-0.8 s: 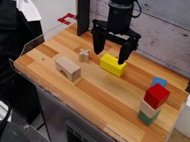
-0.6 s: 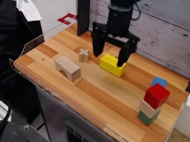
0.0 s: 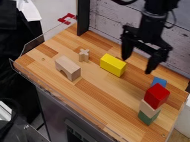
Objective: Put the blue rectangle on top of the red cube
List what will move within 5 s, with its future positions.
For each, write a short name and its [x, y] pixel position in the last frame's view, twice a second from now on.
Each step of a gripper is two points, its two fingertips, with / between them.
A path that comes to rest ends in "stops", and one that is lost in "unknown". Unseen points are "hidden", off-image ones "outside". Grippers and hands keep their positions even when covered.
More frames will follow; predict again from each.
blue rectangular block: [156, 89] [156, 89] [156, 89] [156, 89] [156, 89] hidden [168, 60] [160, 49] [146, 45] [144, 55] [150, 62]
black robot gripper: [124, 60]/[147, 74] [141, 69]/[165, 82] [144, 76]/[169, 88] [146, 82]/[171, 93] [144, 87]/[170, 99] [145, 94]/[165, 104] [150, 75]/[169, 84] [144, 56]/[164, 65] [130, 52]/[149, 63] [127, 62]/[146, 73] [133, 67]/[151, 79]

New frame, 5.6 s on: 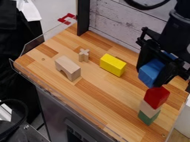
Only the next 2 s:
blue rectangular block: [157, 69] [156, 77] [155, 82] [153, 85] [152, 87]
black robot gripper: [139, 73]/[157, 87] [139, 80]/[156, 94] [138, 85]/[155, 99] [136, 81]/[158, 100] [135, 79]/[159, 100]

